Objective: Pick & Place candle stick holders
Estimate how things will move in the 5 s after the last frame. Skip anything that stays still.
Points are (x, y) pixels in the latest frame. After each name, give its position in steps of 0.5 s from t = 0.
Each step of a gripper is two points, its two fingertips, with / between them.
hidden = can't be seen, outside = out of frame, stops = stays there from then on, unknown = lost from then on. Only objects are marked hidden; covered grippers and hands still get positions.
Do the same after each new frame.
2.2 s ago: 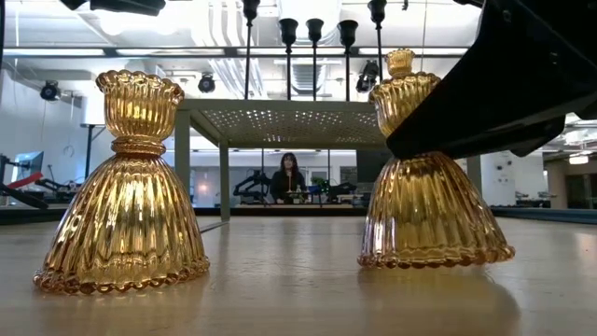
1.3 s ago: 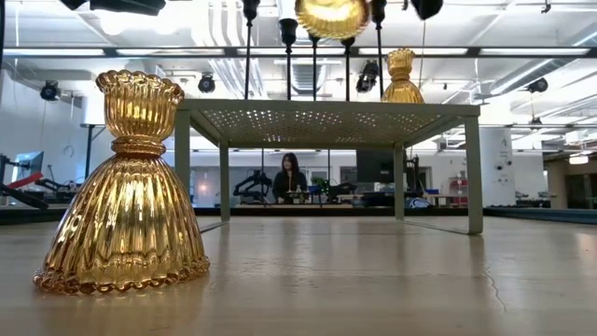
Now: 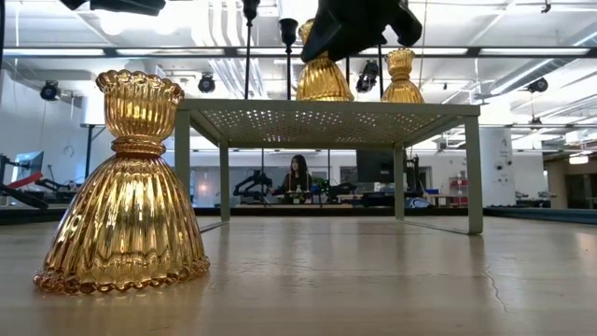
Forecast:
amber ribbed glass candlestick holder: (323, 63) (335, 72) (332, 71) (331, 70) (330, 69) (321, 63) (321, 63) (321, 63) (321, 63) (323, 65) (326, 68)
robot's right gripper: (310, 59)/(321, 63) (326, 69)/(336, 74) (321, 68)/(331, 74) (316, 65)/(335, 78) (310, 35)/(332, 53) outside/(354, 3) outside (321, 17)/(321, 17) (304, 41)/(304, 41) (306, 56)/(306, 56) (313, 60)/(313, 60)

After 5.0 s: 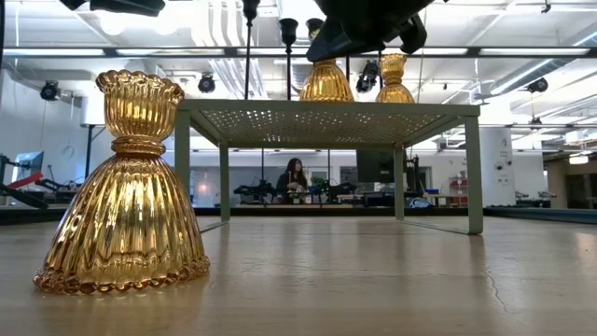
robot's left gripper: (158, 9)/(164, 1) (158, 9)/(164, 1) (158, 9)/(164, 1) (158, 9)/(164, 1) (159, 9)/(164, 1) (158, 9)/(164, 1) (158, 9)/(164, 1) (158, 9)/(164, 1) (159, 9)/(164, 1) (158, 7)/outside outside
robot's right gripper: (313, 60)/(313, 60) (317, 39)/(317, 39) outside outside (536, 43)/(536, 44) (496, 85)/(496, 85) (468, 92)/(468, 92) (465, 97)/(464, 97) stops

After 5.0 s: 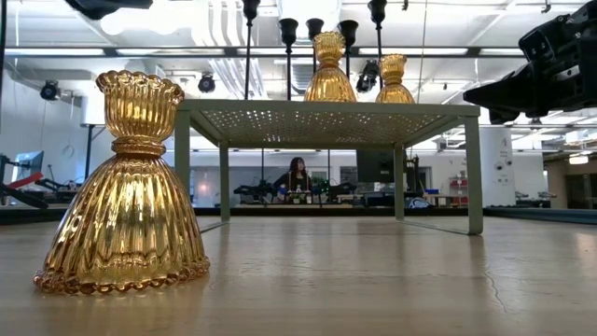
amber ribbed glass candlestick holder: (127, 185) (127, 185) (127, 185) (127, 185) (141, 185) (155, 184) (155, 184) (145, 181) (146, 108) (178, 29) (222, 27)
robot's left gripper: outside (108, 44)/(65, 17) (113, 67)/(60, 31) (119, 139)/(64, 119) (159, 129)/(106, 107) (183, 131)/(124, 100) (199, 125)/(123, 87) (213, 123)/(128, 80) (206, 109)/(155, 81) outside outside

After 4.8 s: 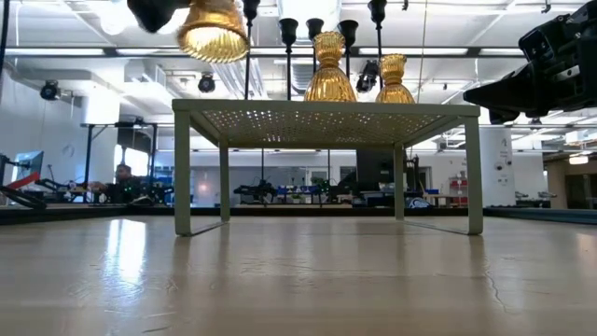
amber ribbed glass candlestick holder: (214, 17) (234, 42) (241, 64) (250, 74) (249, 78) stops
robot's left gripper: outside (244, 29)/(251, 19) (250, 50)/(258, 44) (258, 62)/(266, 56) (259, 71)/(266, 64) (259, 77)/(266, 70) (256, 85)/(267, 75) (256, 84)/(269, 71) (241, 80)/(251, 65) (220, 46)/(216, 17) (186, 57)/(182, 38)

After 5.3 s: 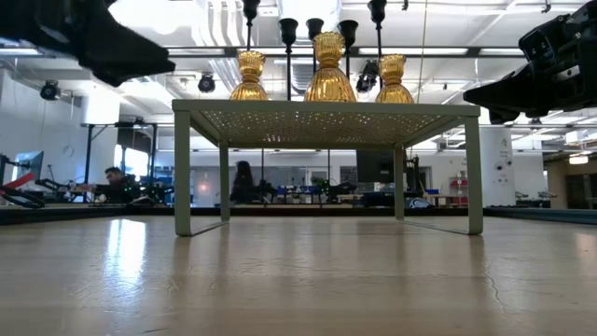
robot's left gripper: (175, 61)/(169, 47) (160, 70)/(156, 63) (157, 97)/(153, 94) (148, 115)/(147, 115) (136, 118)/(136, 118) stops

